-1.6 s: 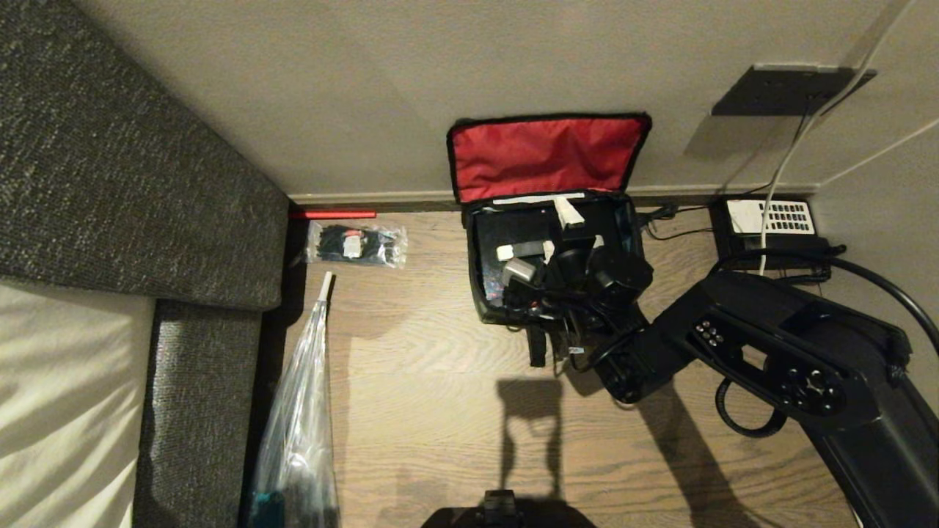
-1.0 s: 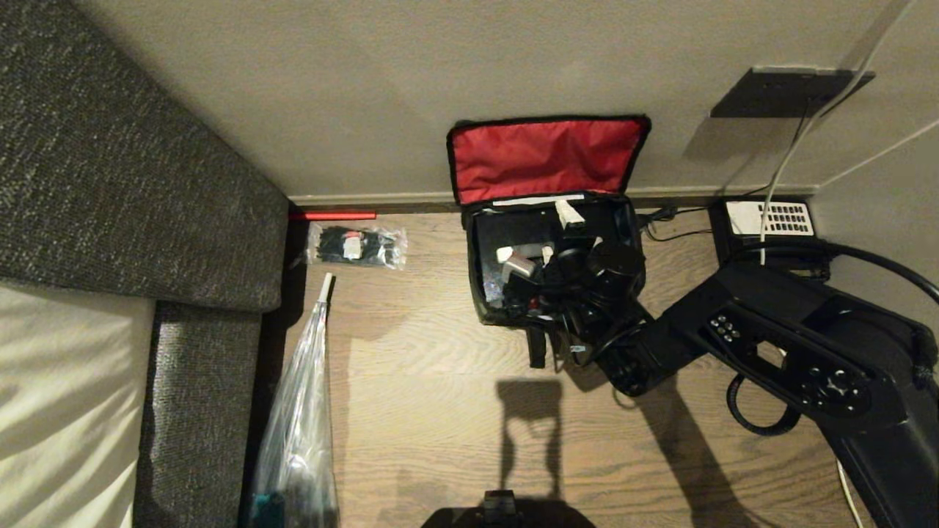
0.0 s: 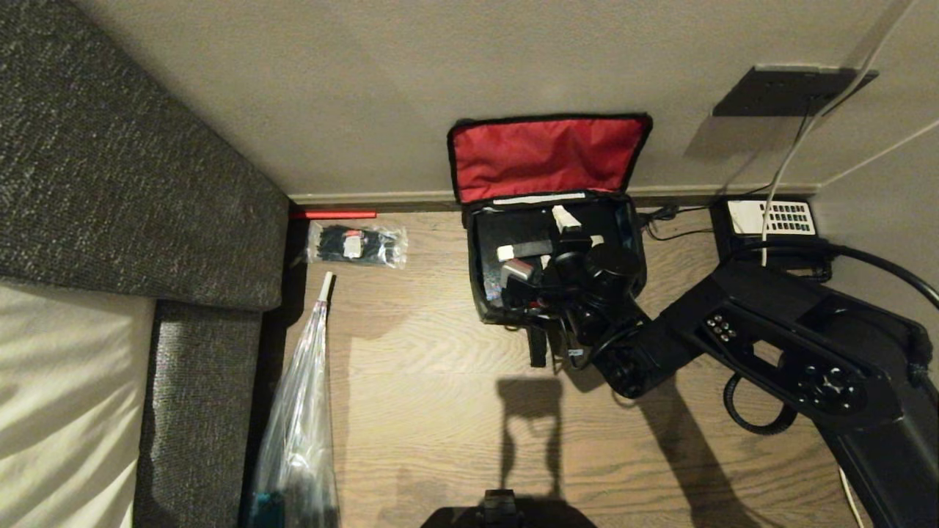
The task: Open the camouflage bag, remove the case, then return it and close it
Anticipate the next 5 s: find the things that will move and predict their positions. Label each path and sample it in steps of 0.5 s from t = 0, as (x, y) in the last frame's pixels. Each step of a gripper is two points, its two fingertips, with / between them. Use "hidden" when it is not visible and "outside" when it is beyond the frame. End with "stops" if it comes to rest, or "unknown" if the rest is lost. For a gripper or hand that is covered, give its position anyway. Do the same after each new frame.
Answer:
black case with handle: (556, 263) (556, 261) (556, 260) (556, 260) (556, 261) (556, 263) (556, 263) (558, 259) (563, 250) (566, 227) (578, 202)
robot's right gripper: (548, 257)/(561, 211) (557, 261)/(564, 218) (561, 241)/(576, 203) (561, 246)/(576, 209) (567, 252)/(584, 215) (562, 257)/(578, 222) (564, 250)/(569, 240) (566, 249)/(567, 247) (572, 233)/(573, 231) (585, 160)/(588, 155) (603, 130)/(605, 125)

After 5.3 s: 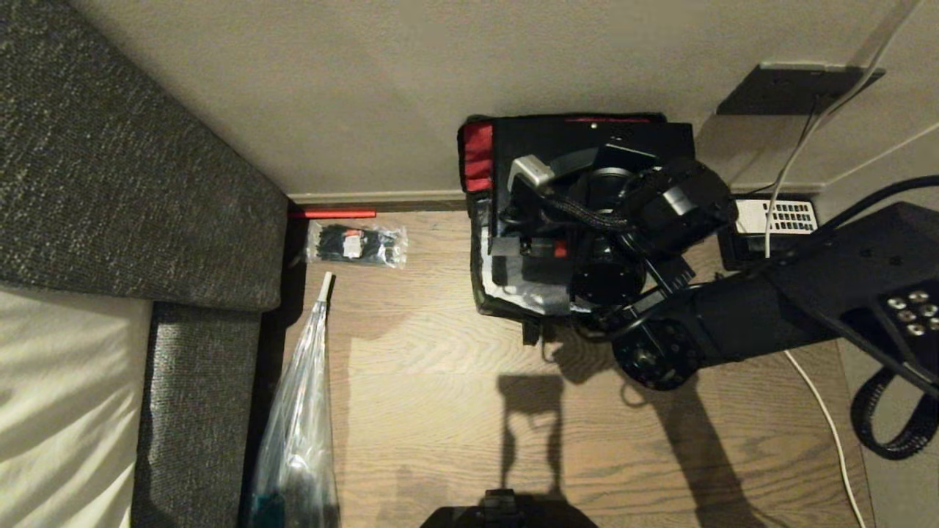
black case with handle: (590, 194) (660, 202) (727, 213) (776, 241) (805, 269) (777, 299) (752, 326) (749, 329) stops
robot's right gripper: (621, 126)/(625, 120) (709, 123)/(714, 117) (843, 132)/(850, 125) (918, 173)/(926, 167) outside (886, 252)/(892, 249) (840, 285)/(845, 282) (803, 310)/(813, 301) (781, 363)/(811, 328) (886, 345)/(897, 337) outside

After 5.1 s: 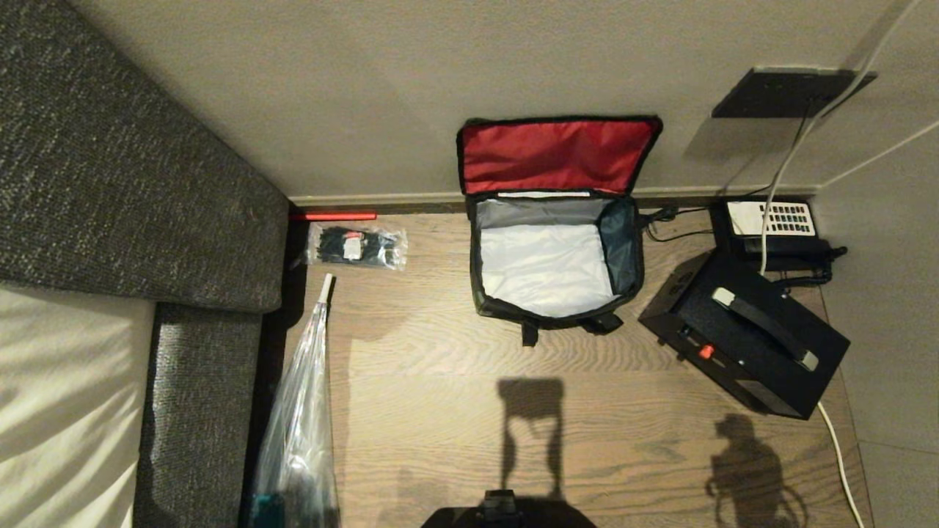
robot's right gripper: outside (936, 517)/(938, 516) outside outside outside outside outside outside outside outside outside

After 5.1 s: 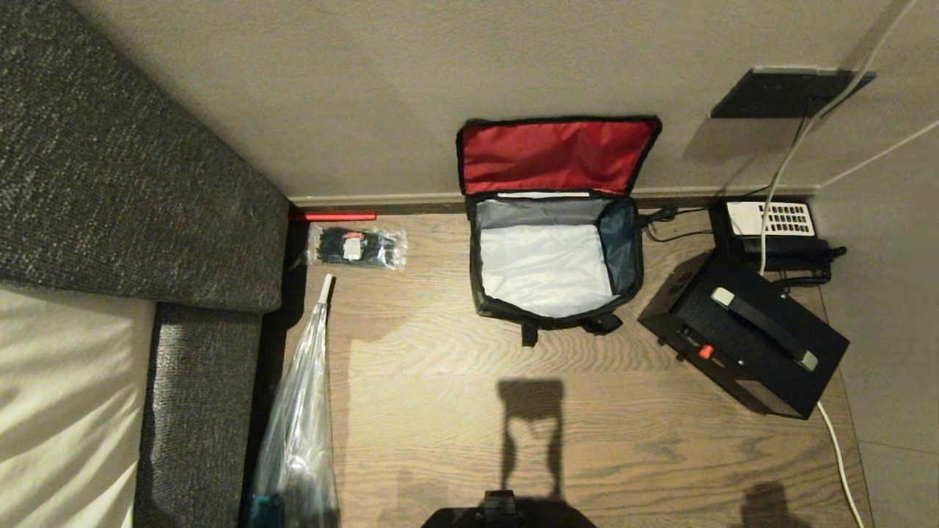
robot's right gripper: outside outside (802, 276)/(810, 279) (762, 334)/(809, 322) (847, 353)/(901, 306) (823, 328)/(875, 277) (804, 344)/(852, 295) (769, 347)/(824, 308) (762, 333)/(816, 294) (761, 307)/(818, 271) (772, 288)/(832, 254)

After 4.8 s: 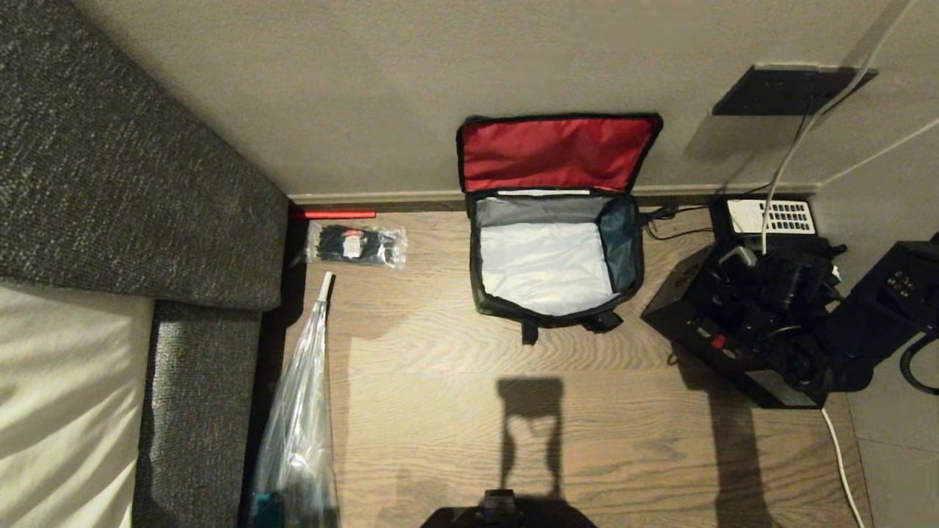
black case with handle: (747, 323) (749, 321) (750, 319) (750, 322) (742, 331) (765, 306) (738, 275) (679, 247) (620, 220) (593, 218) (577, 226)
robot's right gripper: (767, 292)/(827, 258) (784, 284)/(845, 250) (799, 290)/(857, 253) (807, 294)/(837, 274) (805, 299)/(812, 295) (834, 270)/(843, 265) (849, 219)/(860, 211) (728, 186)/(738, 176) (619, 168)/(630, 155) (562, 191)/(569, 177) (538, 194)/(544, 180)

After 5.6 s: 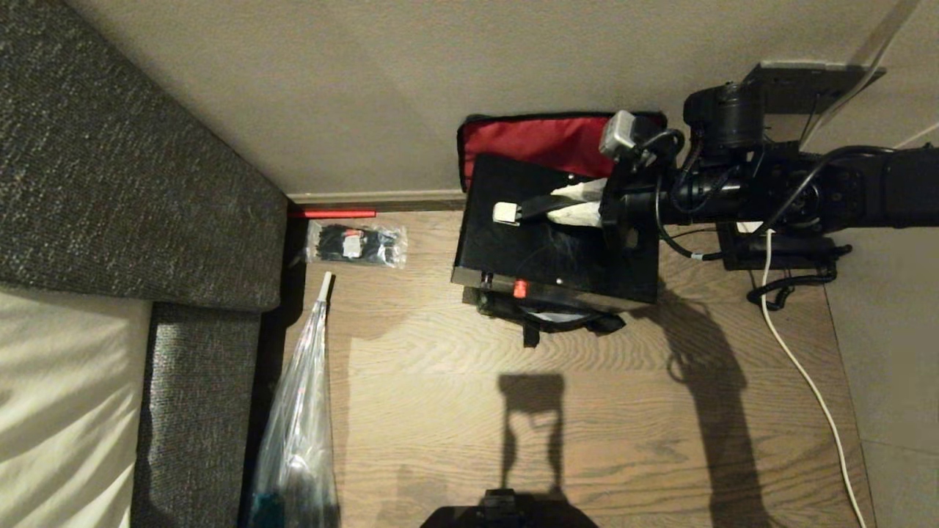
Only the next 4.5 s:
black case with handle: (558, 235) (565, 235) (573, 235) (569, 229) (568, 237) (573, 240) (576, 236) (581, 235) (596, 239) (602, 251)
robot's right gripper: (543, 189)/(546, 176) (557, 198)/(560, 186) (569, 185)/(572, 173) (567, 179)/(569, 167) (569, 195)/(570, 185) (575, 192)/(576, 182) (576, 190)/(577, 180) (579, 186)/(580, 176) (589, 198)/(588, 185) (592, 208)/(591, 194)

